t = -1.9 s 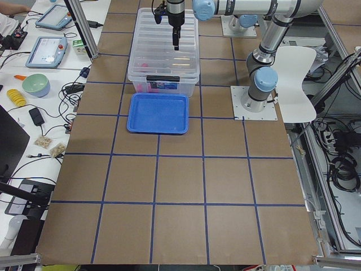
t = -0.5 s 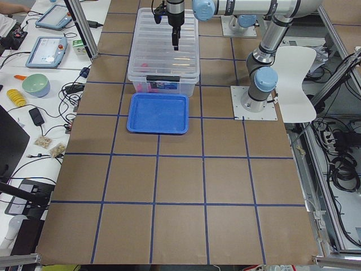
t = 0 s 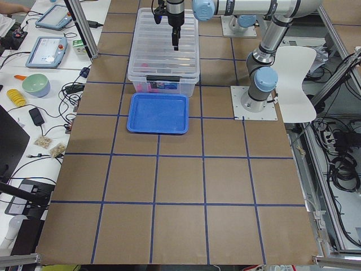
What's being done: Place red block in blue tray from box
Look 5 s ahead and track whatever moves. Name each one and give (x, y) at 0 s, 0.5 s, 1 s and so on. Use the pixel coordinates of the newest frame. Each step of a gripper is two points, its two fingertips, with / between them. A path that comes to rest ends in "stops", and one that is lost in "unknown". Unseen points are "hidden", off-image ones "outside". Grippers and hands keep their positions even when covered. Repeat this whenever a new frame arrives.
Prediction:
clear plastic box lid: (165, 41) (166, 35) (167, 30) (167, 25) (168, 22) (168, 20) stops
robot's left gripper: (177, 51)/(178, 40) (177, 51)/(178, 40) (177, 51)/(179, 40) (176, 51)/(178, 40) (174, 52)/(176, 41) (173, 53)/(175, 42) (171, 56)/(173, 45) stops
robot's right gripper: (161, 10)/(162, 2) (161, 12)/(162, 4) (161, 6)/outside (161, 1)/outside outside outside outside outside outside outside outside

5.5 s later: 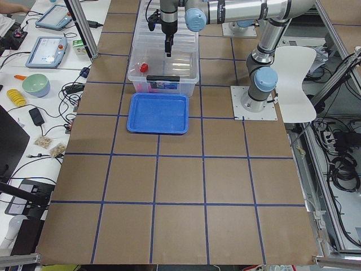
robot's left gripper: (169, 57)/(171, 46) (169, 58)/(171, 47) (164, 64)/(167, 53) (161, 74)/(163, 63) (162, 80)/(164, 69) (164, 83)/(166, 73) (166, 86)/(167, 75) (167, 87)/(168, 77) (168, 86)/(168, 81) (165, 83)/(166, 79) (163, 73)/(163, 69)

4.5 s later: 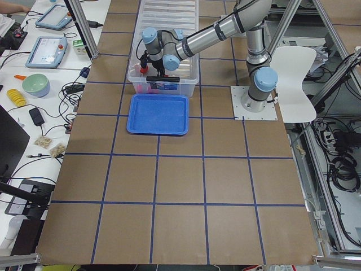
red block: hidden hidden hidden (158, 61) (157, 92) (157, 108) (158, 114) stops
clear plastic box lid: (168, 18) (168, 18) (168, 18) (168, 18) (168, 21) (167, 26) (166, 32) (166, 35) (166, 38) (165, 40) (165, 41)
robot's left gripper: (165, 83)/(165, 78) (163, 72)/(163, 68) (160, 60)/(161, 56) (157, 73)/(158, 69) (156, 100)/(157, 95) (157, 115)/(158, 110) (159, 118)/(159, 113) (157, 118)/(157, 113) (157, 119)/(158, 114) (155, 119)/(157, 106) (156, 107)/(158, 93)
robot's right gripper: outside outside outside outside outside outside (168, 0)/outside (165, 4)/outside (164, 7)/outside stops

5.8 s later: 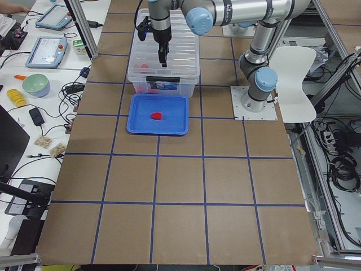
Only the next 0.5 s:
robot's left gripper: (168, 61)/(170, 48) (179, 47)/(181, 36)

